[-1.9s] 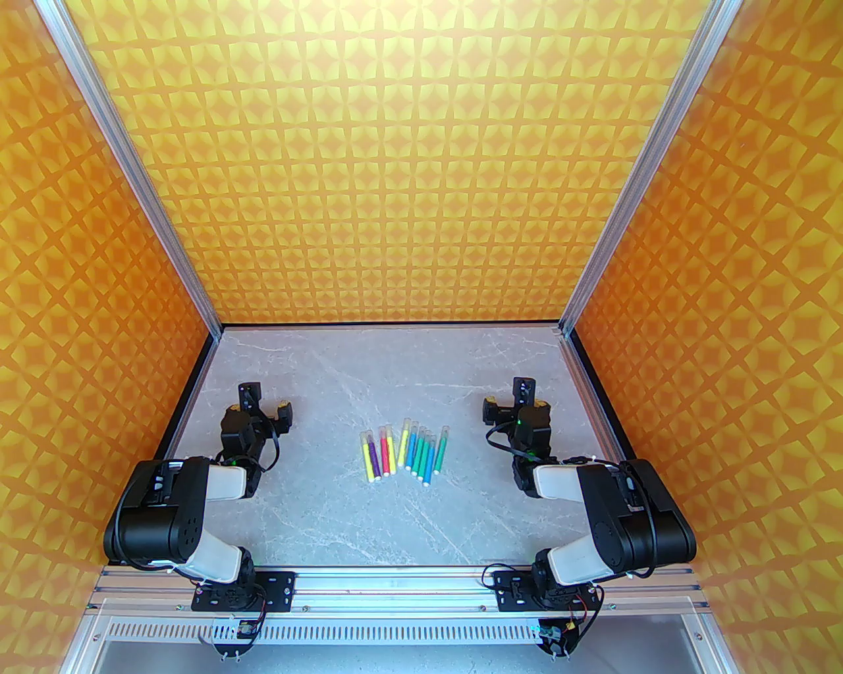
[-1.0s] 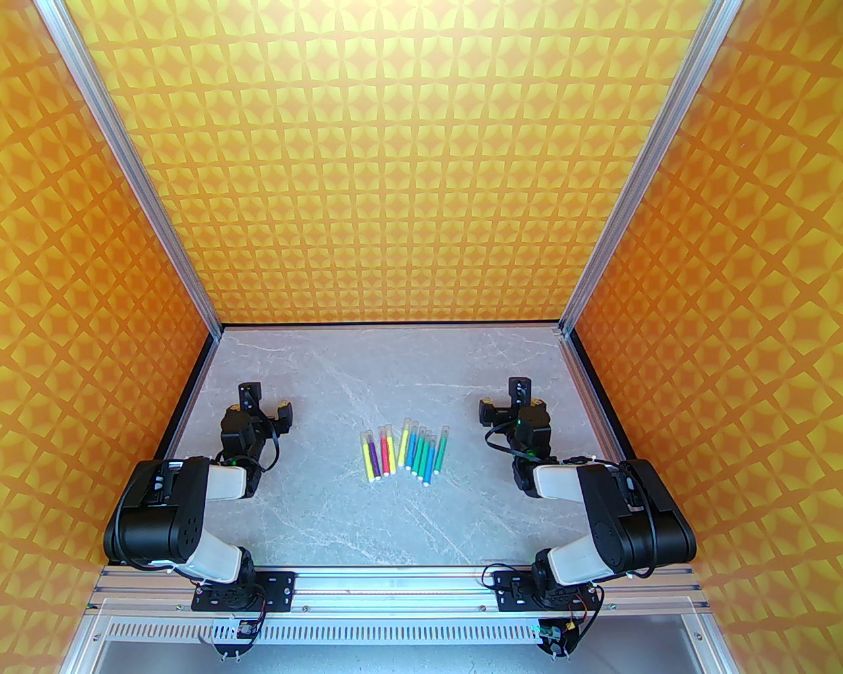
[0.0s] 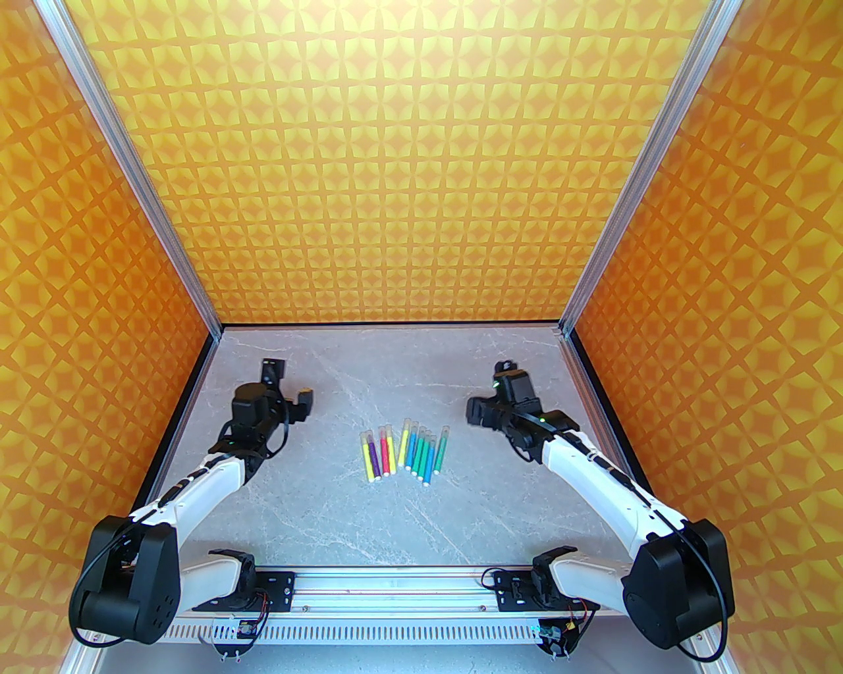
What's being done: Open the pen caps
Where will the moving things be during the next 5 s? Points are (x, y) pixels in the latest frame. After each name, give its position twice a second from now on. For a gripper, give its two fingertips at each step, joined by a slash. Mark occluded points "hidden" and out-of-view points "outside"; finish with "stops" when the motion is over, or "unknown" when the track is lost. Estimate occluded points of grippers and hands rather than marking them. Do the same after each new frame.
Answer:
green pen: (441, 453) (441, 453) (441, 453) (442, 453) (443, 454) (443, 453) (446, 454) (437, 445) (416, 432) (400, 427) (397, 427)
clear cap of green pen: (444, 433) hidden hidden hidden hidden hidden hidden hidden (407, 408) (391, 403) (388, 403)
left gripper: (258, 388)/(306, 388) (278, 392)/(320, 399) (290, 395)/(329, 405) (290, 395)/(330, 404) (290, 394)/(331, 403) (290, 394)/(331, 403) (291, 394)/(332, 404) (308, 392)/(344, 403) (336, 389)/(365, 401) (362, 389)/(380, 400) (373, 392)/(386, 401)
right gripper: (472, 405)/(511, 411) (448, 431)/(479, 435) (434, 447)/(457, 449) (434, 448)/(453, 450) (435, 448)/(449, 449) (437, 447)/(447, 447) (440, 447)/(449, 447) (433, 442)/(441, 440) (413, 432)/(420, 429) (399, 429)/(404, 425) (396, 428)/(402, 424)

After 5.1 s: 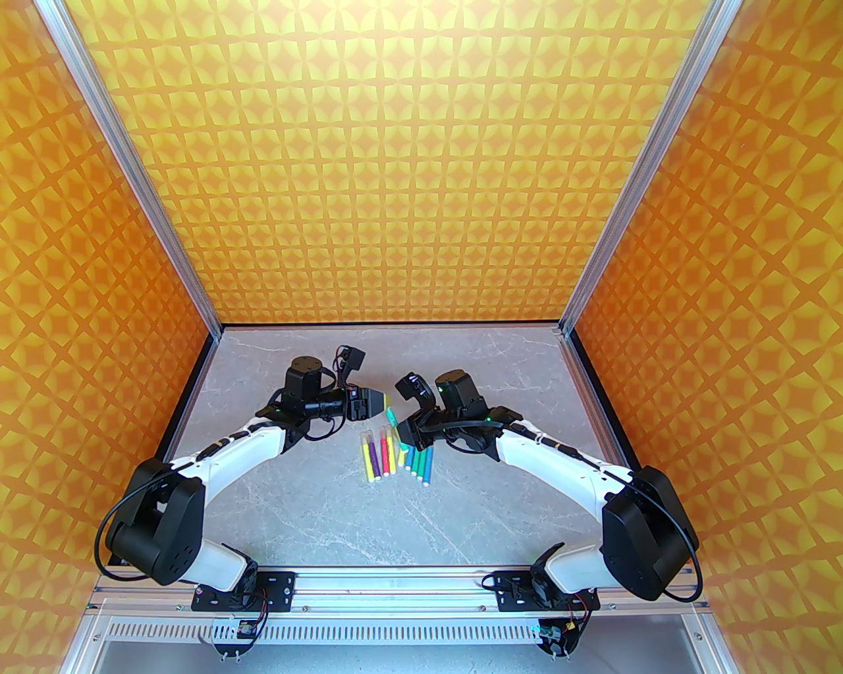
green pen: (396, 427) (396, 427) (398, 424) (399, 421) (398, 419) (402, 430) (426, 416) (472, 397) (502, 397) (508, 401) (507, 404)
clear cap of green pen: (387, 403) (387, 403) (390, 400) (391, 397) (388, 395) (369, 372) hidden hidden hidden hidden hidden
left gripper: (375, 392)/(387, 402) (385, 396)/(391, 402) (393, 398)/(394, 400) (393, 396)/(395, 398) (391, 393)/(393, 395) (372, 371)/(374, 372) (335, 367)/(338, 368) (294, 386)/(298, 386) (274, 395)/(278, 395) stops
right gripper: (395, 428)/(402, 424) (395, 428)/(402, 424) (393, 425)/(402, 421) (391, 423)/(402, 419) (391, 420)/(401, 415) (398, 434)/(405, 428) (422, 420)/(430, 416) (468, 398)/(476, 397) (497, 395)/(505, 395) (503, 399)/(511, 399) (502, 400)/(512, 400)

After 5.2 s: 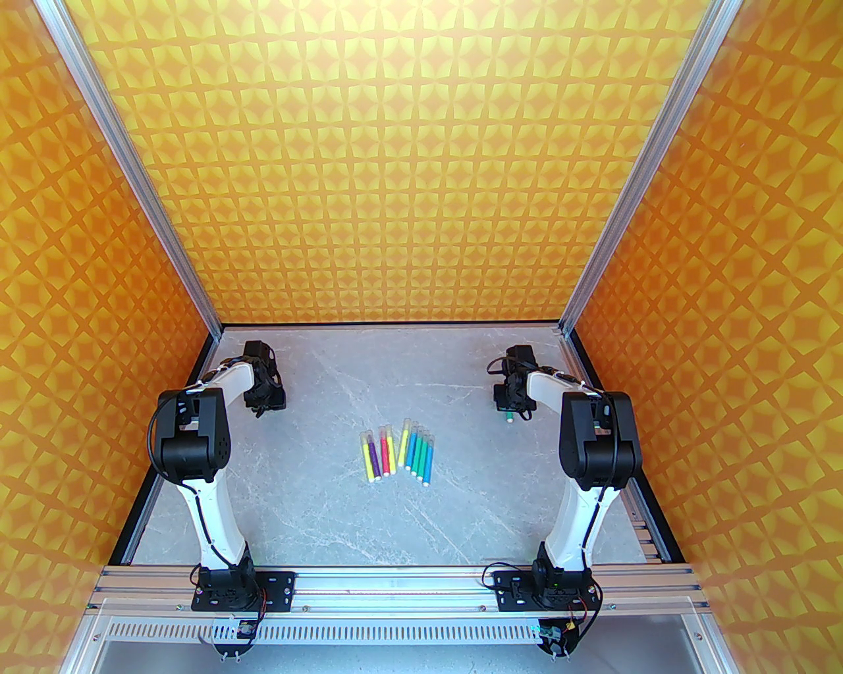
left gripper: (271, 398)/(278, 398) (267, 400)/(283, 400) (264, 394)/(290, 397) (270, 397)/(302, 402) (277, 404)/(312, 409) (278, 407)/(314, 411) (277, 406)/(313, 410) (276, 405)/(312, 408) (275, 404)/(311, 407) (278, 405)/(314, 408) (284, 406)/(320, 411)
right gripper: (502, 400)/(512, 400) (499, 400)/(514, 400) (492, 395)/(512, 396) (470, 400)/(495, 402) (443, 426)/(467, 428) (427, 452)/(449, 453) (427, 455)/(446, 456) (427, 458)/(443, 459) (430, 459)/(442, 460) (434, 459)/(443, 459) (438, 457)/(447, 457)

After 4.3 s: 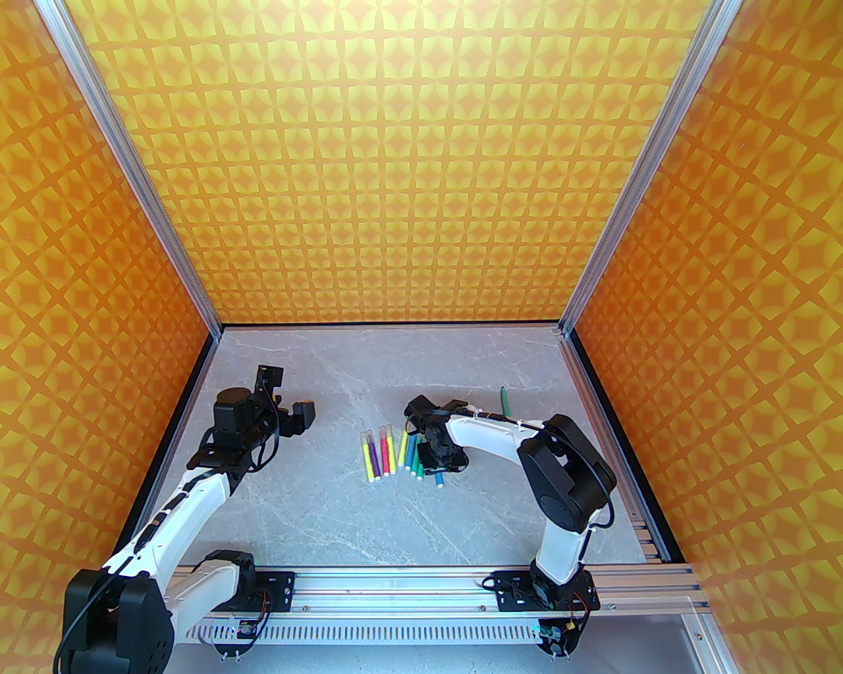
blue pen: (437, 463) (441, 461) (445, 458) (440, 453) (421, 444) (403, 435) (391, 429) stops
left gripper: (275, 404)/(312, 407) (281, 405)/(318, 410) (287, 406)/(323, 413) (301, 405)/(334, 414) (327, 400)/(352, 411) (352, 395)/(370, 408) (371, 393)/(382, 406) (379, 395)/(385, 404) (387, 398)/(389, 402) stops
right gripper: (432, 459)/(441, 459) (436, 458)/(445, 457) (440, 456)/(449, 455) (435, 453)/(444, 451) (417, 445)/(426, 442) (399, 438)/(408, 434) (388, 433)/(396, 429) stops

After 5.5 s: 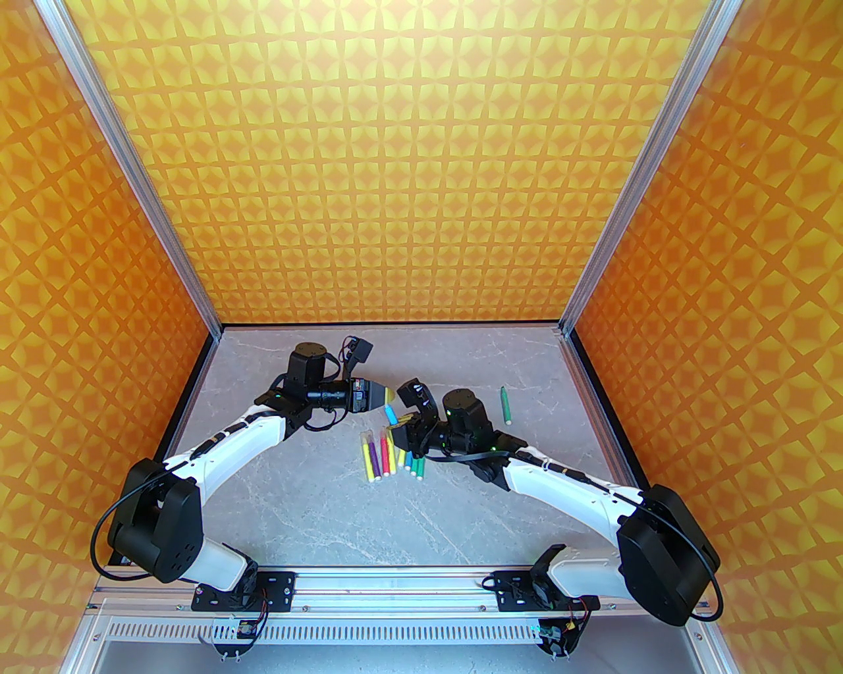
blue pen: (396, 425) (398, 424) (423, 419) (448, 415) (478, 404) (487, 405) (491, 405) (494, 404) stops
left gripper: (391, 394)/(393, 396) (390, 391)/(391, 394) (358, 388)/(361, 390) (327, 386)/(331, 387) (301, 397)/(305, 397) (293, 400)/(297, 400) (289, 399)/(294, 399) (285, 398)/(290, 398) (280, 396)/(289, 396) (274, 392)/(290, 393) (269, 391)/(295, 393)
right gripper: (391, 429)/(400, 421) (393, 428)/(402, 419) (419, 428)/(427, 422) (445, 428)/(453, 425) (473, 413)/(481, 412) (483, 406)/(491, 406) (487, 405)/(495, 405) (490, 404)/(498, 404) stops

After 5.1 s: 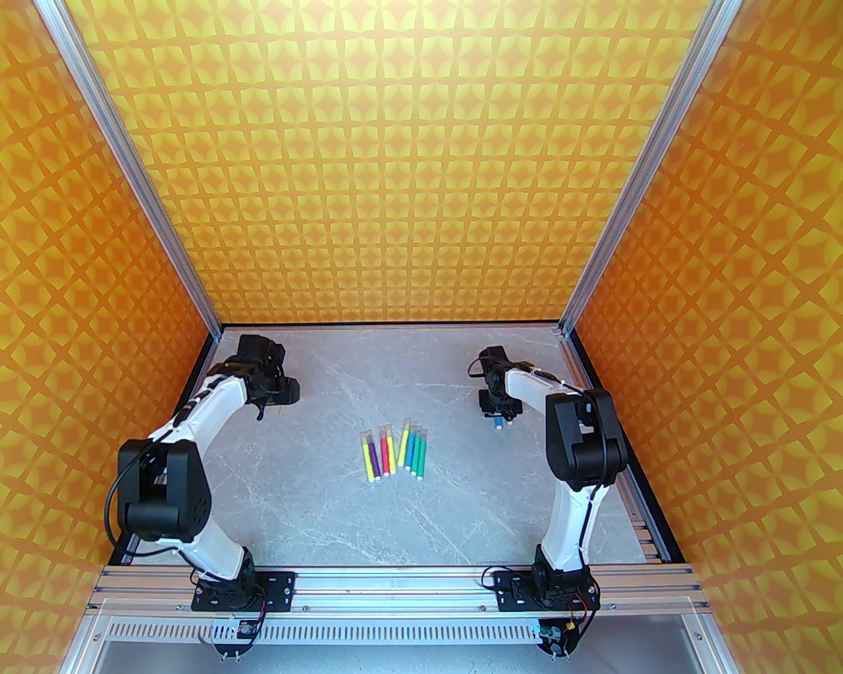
green pen: (423, 455) (423, 455) (423, 455) (423, 455) (423, 455) (424, 455) (427, 454) (428, 453) (430, 451) (424, 443) (413, 431)
left gripper: (269, 391)/(296, 394) (273, 395)/(304, 400) (276, 396)/(310, 400) (278, 395)/(314, 399) (278, 396)/(314, 400) (278, 396)/(314, 400) (278, 396)/(314, 400) (278, 396)/(314, 400) (278, 396)/(314, 400) (295, 393)/(328, 398) (325, 387)/(352, 394)
right gripper: (489, 404)/(502, 404) (468, 411)/(487, 411) (442, 432)/(462, 433) (426, 448)/(445, 449) (419, 452)/(437, 454) (420, 453)/(434, 453) (421, 452)/(434, 452) (423, 450)/(434, 449) (425, 448)/(434, 447) (419, 442)/(428, 440) (409, 432)/(417, 430)

